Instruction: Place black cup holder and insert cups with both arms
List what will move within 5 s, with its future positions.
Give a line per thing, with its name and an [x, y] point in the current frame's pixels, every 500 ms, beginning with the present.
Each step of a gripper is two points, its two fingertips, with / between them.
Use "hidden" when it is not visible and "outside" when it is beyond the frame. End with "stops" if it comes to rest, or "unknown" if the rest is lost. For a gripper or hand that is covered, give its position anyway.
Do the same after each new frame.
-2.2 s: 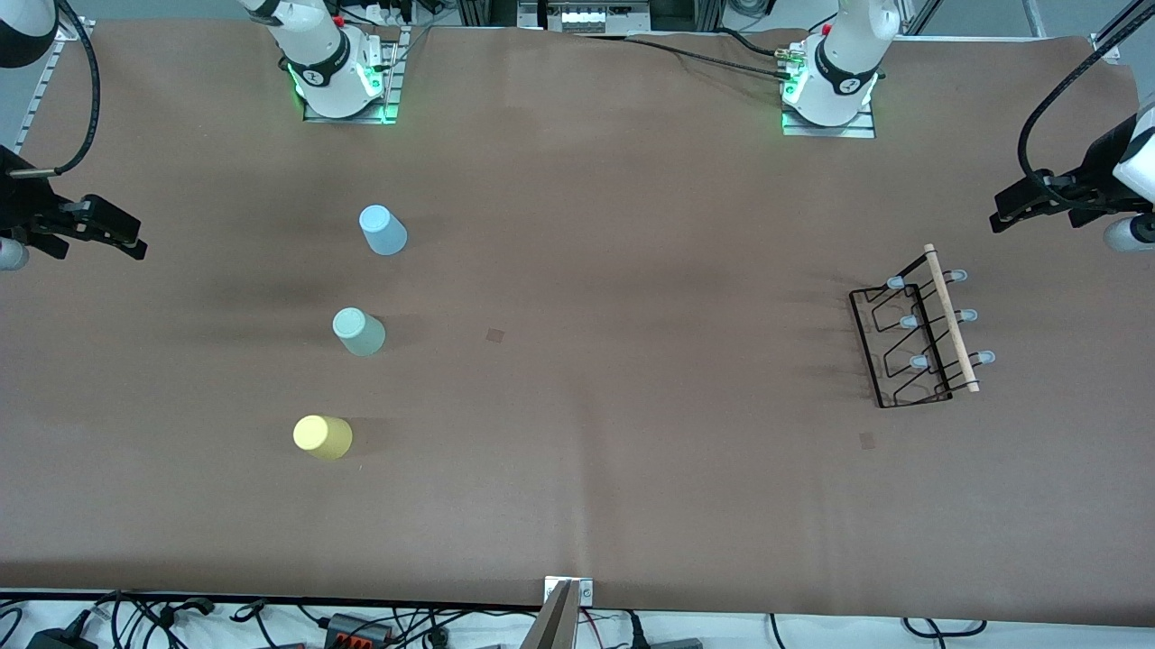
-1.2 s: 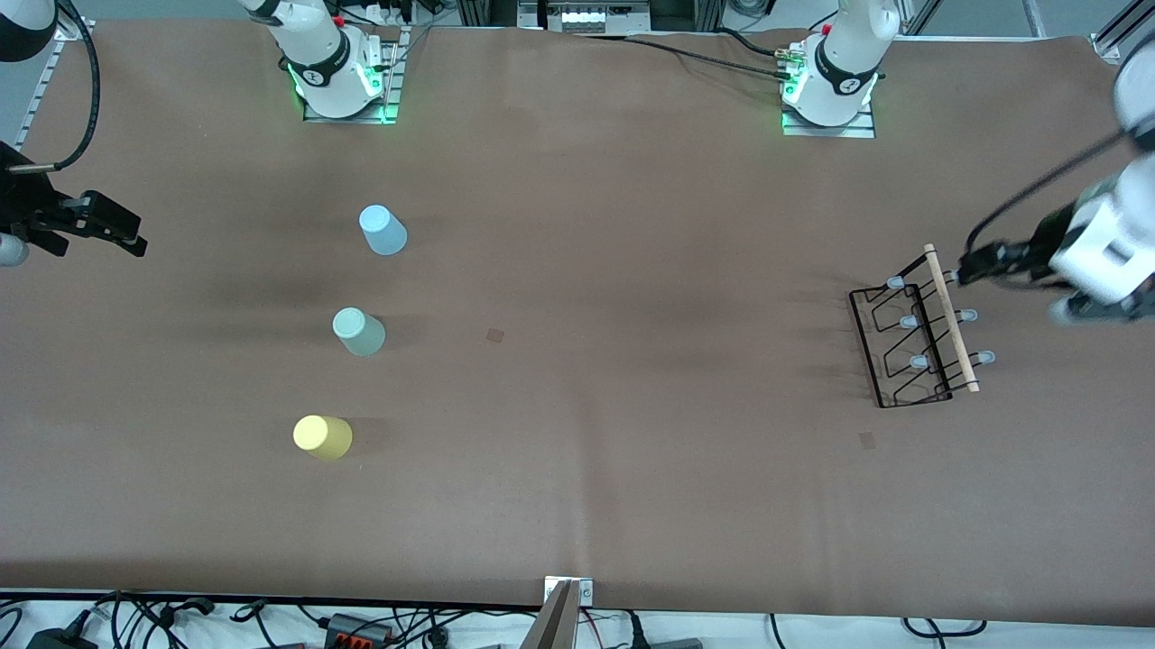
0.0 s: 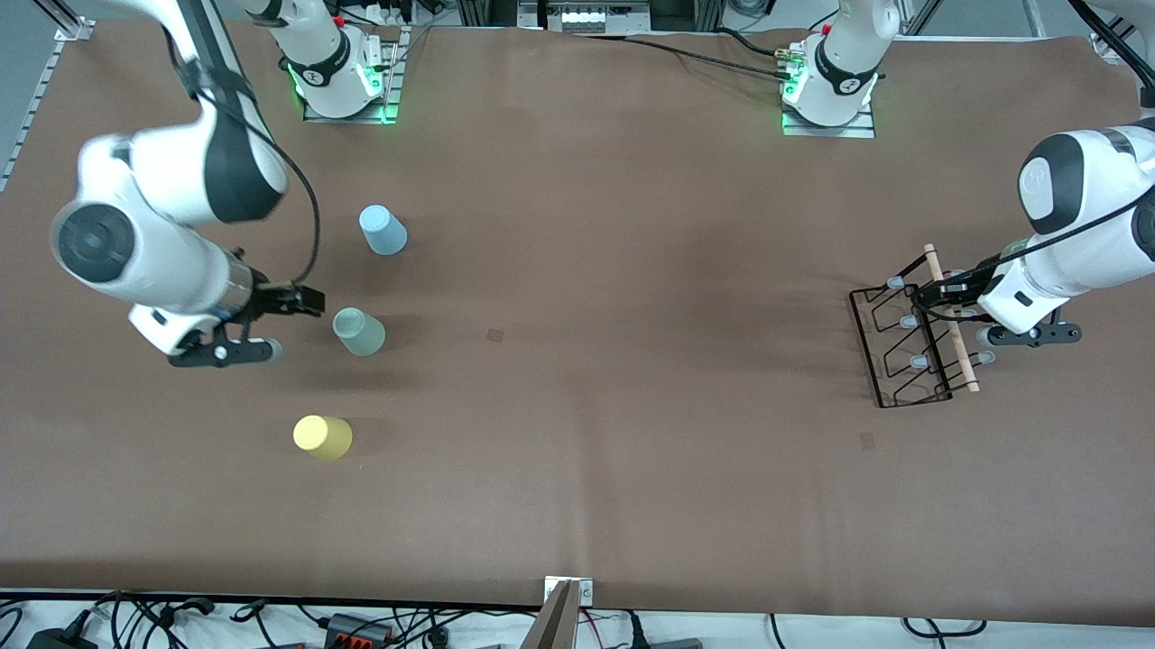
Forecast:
black wire cup holder with wooden handle: [917, 335] [916, 336] [912, 340] [803, 333] [683, 321] [597, 328] [576, 331] stops
pale green cup: [359, 332] [359, 332] [359, 332] [355, 334] [350, 336] [348, 332] [374, 319] [388, 312] [392, 308] [466, 286] [515, 283]
robot's left gripper: [925, 304]/[962, 302] [935, 307]/[953, 306] [933, 311]/[942, 310] [827, 307]/[837, 307] [681, 278]/[691, 278] [581, 301]/[591, 301] [556, 293]/[565, 293] [563, 305]/[580, 304] [591, 322]/[646, 315] [798, 350]/[862, 339] [894, 323]/[960, 308]
robot's right gripper: [258, 316]/[315, 313] [302, 321]/[350, 328] [317, 319]/[363, 329] [326, 319]/[370, 329] [333, 326]/[363, 333] [306, 324]/[342, 329] [355, 309]/[392, 309] [355, 300]/[392, 303] [362, 298]/[399, 301] [455, 266]/[493, 263] [495, 271]/[531, 268]

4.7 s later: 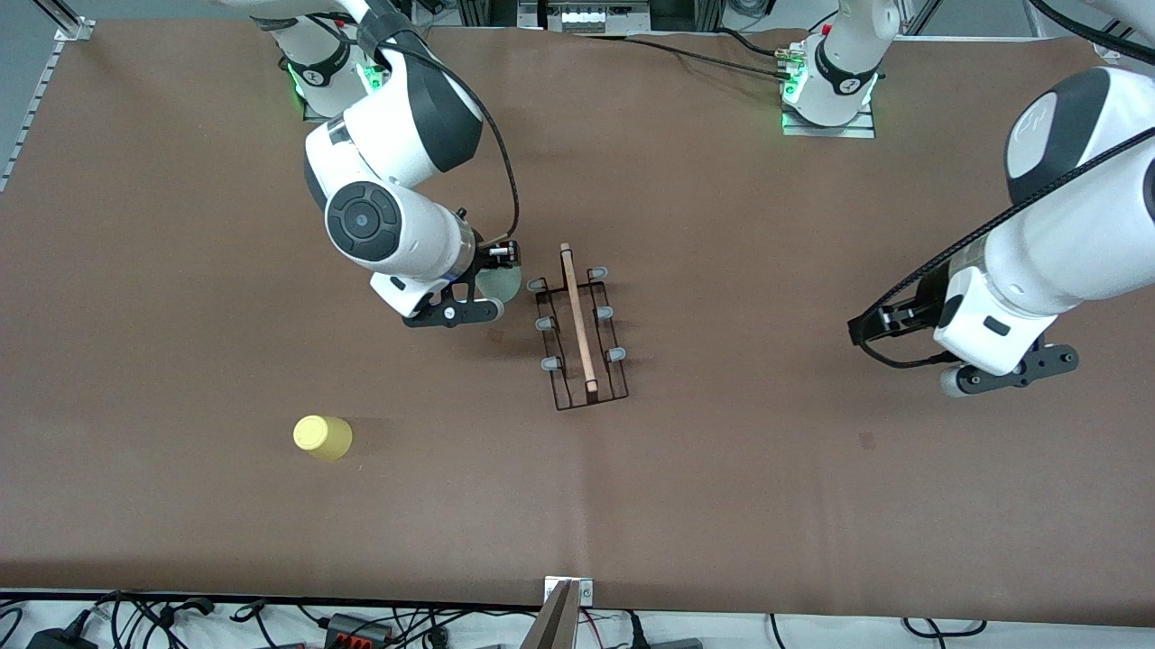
pale green cup: [498, 279] [529, 287] [543, 292] stops
yellow cup: [323, 436] [323, 436] [323, 436] [323, 436] [323, 436] [323, 436] [323, 436] [324, 437] [365, 427] [444, 405] [527, 382]
robot's left gripper: [854, 337]/[918, 322] [954, 306]/[1026, 296] [987, 249]/[1061, 244] [966, 241]/[1036, 238] stops
robot's right gripper: [469, 267]/[506, 263] [507, 275]/[543, 272] [512, 279]/[558, 277] [415, 310]/[472, 322] [286, 404]/[338, 421] [274, 435]/[328, 440] [279, 439]/[332, 436] [289, 438]/[338, 435] [311, 431]/[348, 427] [427, 400]/[468, 386] [519, 368]/[558, 351]

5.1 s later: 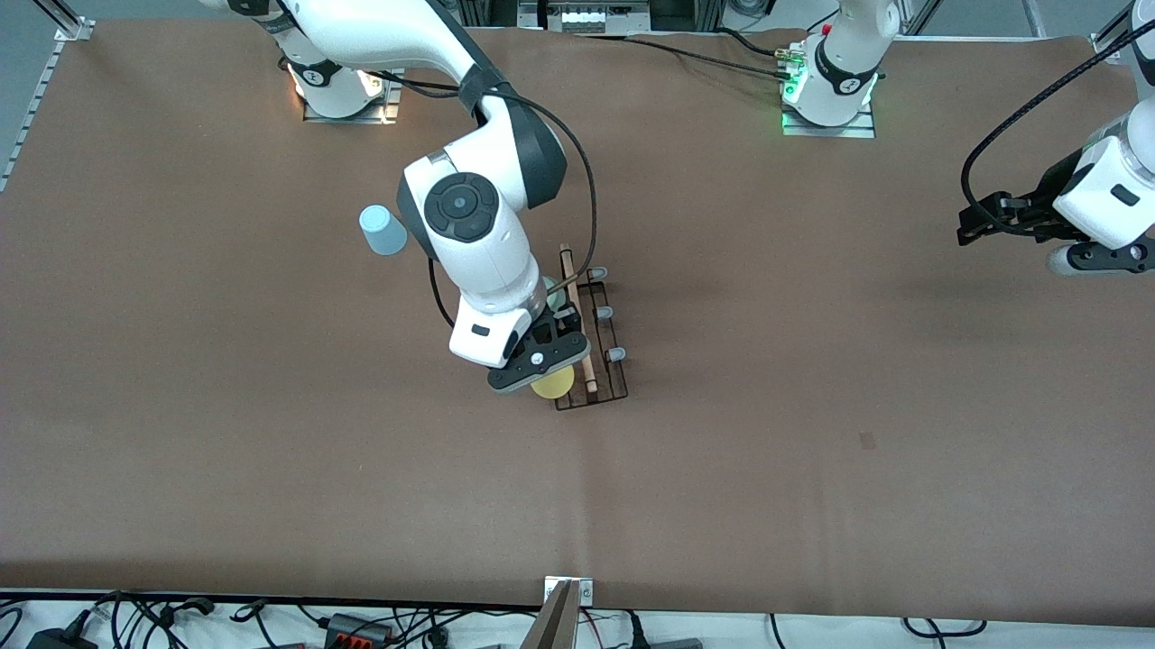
robot's right gripper: [523, 372]/[561, 355] [535, 368]/[571, 351] [530, 372]/[565, 356] [522, 375]/[571, 353] [460, 362]/[518, 343] [294, 346]/[363, 342] [220, 349]/[291, 352] [157, 353]/[226, 359] [52, 309]/[121, 317] [38, 279]/[110, 287] [71, 240]/[139, 247]

